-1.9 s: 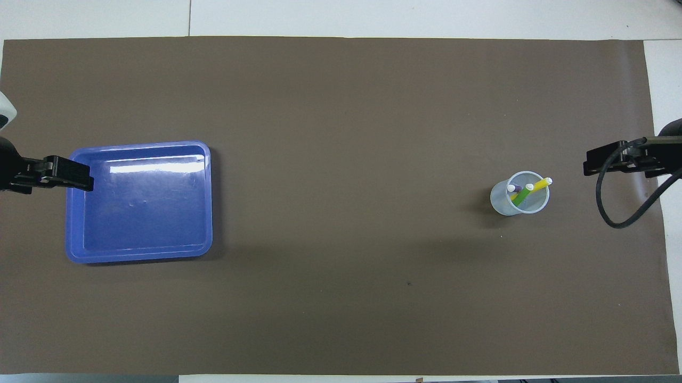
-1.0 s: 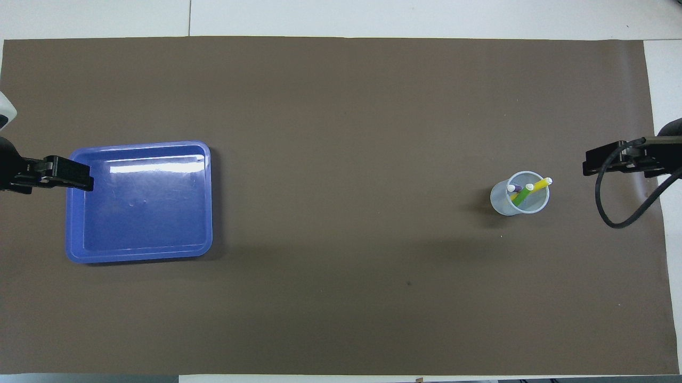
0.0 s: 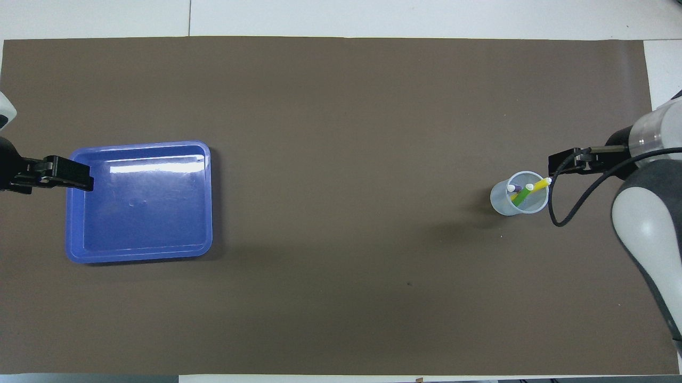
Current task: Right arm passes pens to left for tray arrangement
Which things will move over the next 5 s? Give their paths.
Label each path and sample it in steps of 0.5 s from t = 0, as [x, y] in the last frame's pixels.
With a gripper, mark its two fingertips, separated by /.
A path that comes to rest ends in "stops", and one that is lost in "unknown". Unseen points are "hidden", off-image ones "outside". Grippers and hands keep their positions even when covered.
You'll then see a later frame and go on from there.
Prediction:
green pen: [521, 197] [521, 197] [521, 197] [521, 197] [522, 197] [536, 190] [504, 182] [363, 167] [279, 158] [255, 157] [238, 162]
robot's left gripper: [86, 184]/[28, 188] [86, 184]/[28, 188] [86, 184]/[28, 188] [86, 184]/[28, 188] [86, 184]/[28, 188] [88, 185]/[30, 187] [91, 188]/[33, 191] [107, 196]/[53, 211] [143, 163]/[114, 212] [158, 128]/[168, 185] [179, 133]/[196, 185]
robot's right gripper: [589, 169]/[540, 170] [558, 175]/[516, 179] [550, 182]/[512, 187] [533, 186]/[525, 188] [539, 180]/[532, 182] [564, 169]/[555, 170] [500, 168]/[492, 165] [390, 162]/[385, 154] [306, 157]/[302, 147] [280, 159]/[276, 149] [255, 172]/[252, 162]

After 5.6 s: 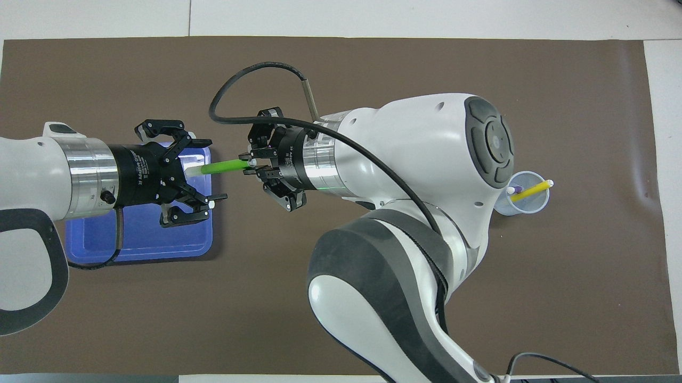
green pen: [220, 167] [220, 167] [220, 167] [218, 166] [218, 166] [217, 164] [208, 163] [169, 203] [145, 207] [152, 200] [159, 193]
robot's left gripper: [206, 144]/[220, 194] [208, 144]/[220, 187] [210, 147]/[220, 181] [217, 160]/[219, 172] [216, 160]/[219, 171] [212, 158]/[215, 169] [198, 159]/[199, 170] [163, 191]/[159, 199] [146, 189]/[139, 192] [164, 185]/[156, 185] [167, 186]/[160, 187]
robot's right gripper: [249, 168]/[245, 157] [248, 167]/[244, 157] [248, 167]/[245, 157] [249, 166]/[246, 155] [249, 165]/[245, 155] [263, 177]/[249, 135] [356, 166]/[327, 120] [442, 153]/[400, 126] [508, 127]/[461, 111] [547, 123]/[497, 111] [582, 124]/[528, 119]

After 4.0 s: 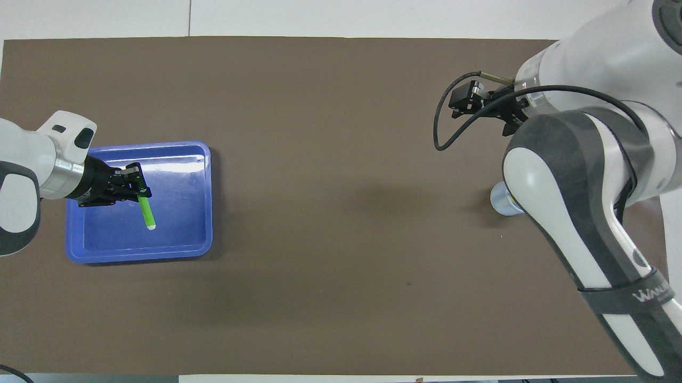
green pen: [145, 207] [152, 200] [159, 193] [164, 194] stops
robot's left gripper: [146, 189]/[139, 193] [163, 184]/[156, 185] [167, 186]/[160, 187] [168, 190]/[161, 190] [179, 189]/[146, 191] [180, 188]/[143, 191] [168, 174]/[129, 181] [153, 158]/[112, 173] [140, 169]/[131, 174] [135, 151]/[135, 151] [129, 132]/[129, 132]
robot's right gripper: [507, 127]/[460, 111] [546, 123]/[496, 111] [581, 124]/[527, 119] [595, 138]/[539, 134] [609, 155]/[551, 150] [620, 162]/[562, 159] [606, 160]/[554, 160] [592, 167]/[551, 171] [570, 175]/[540, 183] [557, 176]/[532, 184] [555, 175]/[531, 182]

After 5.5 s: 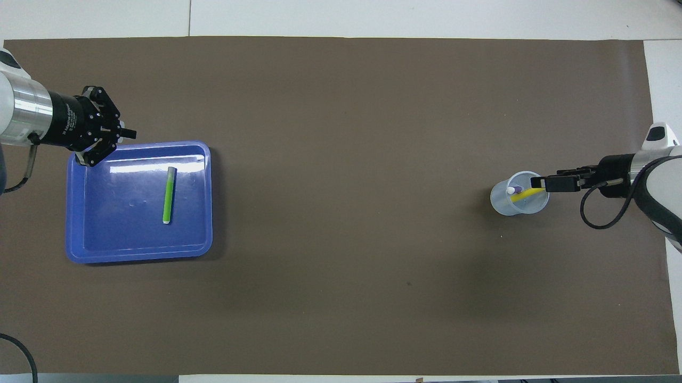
yellow pen: [530, 191] [530, 191] [530, 191] [530, 191] [530, 191] [529, 193] [527, 195] [526, 197] [520, 198] [524, 193] [513, 190]
purple pen: [515, 190] [515, 190] [515, 190] [515, 190] [515, 190] [515, 190] [515, 192] [515, 193] [502, 198] [512, 200] [516, 198]
translucent plastic cup: [520, 194] [520, 194] [520, 194] [520, 194] [520, 194] [520, 194] [520, 194] [520, 194] [507, 198] stops
robot's left gripper: [130, 134]/[130, 135] [129, 166]/[128, 166] [122, 175]/[121, 175] [135, 170]/[104, 178] [137, 169]/[101, 178] [122, 175]/[121, 175] [122, 161]/[121, 161] [124, 138]/[124, 138] [127, 146]/[127, 146] [126, 170]/[126, 170] [140, 162]/[107, 176]
robot's right gripper: [555, 175]/[531, 182] [548, 180]/[525, 186] [549, 179]/[528, 185] [542, 181]/[528, 184] [541, 181]/[527, 185] [539, 183]/[525, 187] [536, 187]/[523, 191] [535, 192]/[523, 195] [530, 193]/[525, 195] [549, 184]/[543, 185] [498, 176]/[490, 174]

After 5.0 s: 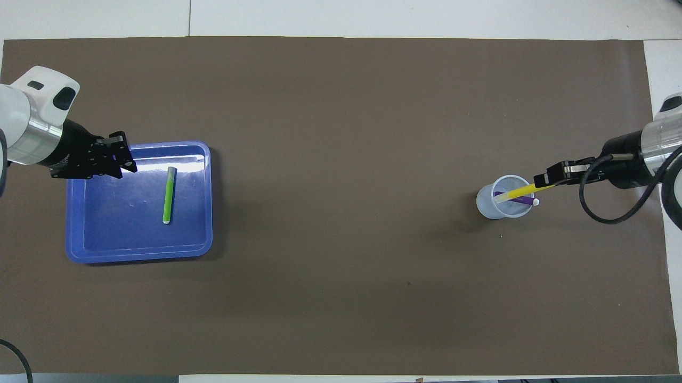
yellow pen: [523, 191] [373, 174] [288, 175] [251, 177] [235, 189] [235, 190] [233, 191] [234, 190] [234, 186] [234, 183] [203, 179]
robot's left gripper: [139, 162]/[108, 175] [147, 151]/[111, 182] [155, 131]/[144, 186] [190, 127]/[196, 186] [209, 142]/[218, 197] [218, 153]/[226, 201] [227, 165]/[232, 198] [227, 169]/[231, 196] [230, 181]/[232, 191] [228, 179]/[230, 190] [210, 169]/[212, 180]
robot's right gripper: [505, 176]/[498, 175] [389, 169]/[383, 164] [297, 172]/[292, 163] [262, 184]/[256, 175] [256, 190]/[251, 180] [257, 190]/[251, 180] [254, 192]/[248, 183] [254, 191]/[248, 182] [255, 186]/[250, 177] [277, 194]/[258, 168] [369, 182]/[329, 154]

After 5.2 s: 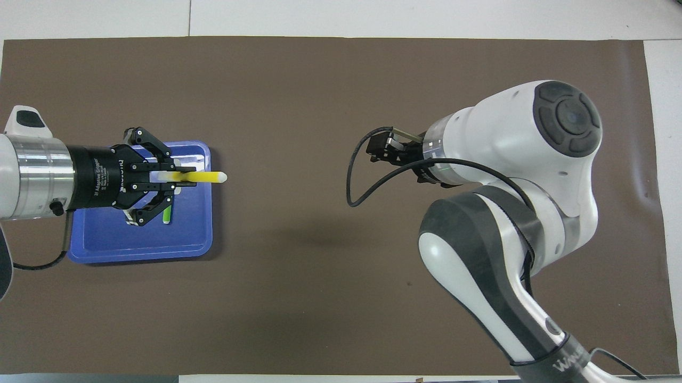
yellow pen: [189, 177] [155, 193] [126, 216] [119, 209] [125, 204] [130, 202] [136, 201] stops
purple pen: hidden hidden [514, 202] [514, 202] [514, 202] [512, 201] [510, 199] [511, 197] [513, 185] [512, 175] [432, 177]
robot's left gripper: [191, 170]/[191, 180] [137, 191]/[132, 199] [122, 204]/[114, 207] [126, 200]/[119, 201] [131, 198]/[123, 199] [136, 196]/[124, 198] [143, 193]/[105, 199] [133, 178]/[93, 189] [132, 160]/[92, 184] [152, 149]/[123, 188] [153, 137]/[136, 186]
robot's right gripper: [411, 176]/[369, 156] [504, 171]/[461, 164] [553, 191]/[511, 182] [547, 205]/[513, 186] [540, 215]/[511, 190] [528, 211]/[513, 196] [526, 206]/[516, 196] [525, 200]/[519, 194] [531, 186]/[525, 180] [538, 175]/[531, 170] [456, 175]/[450, 168]

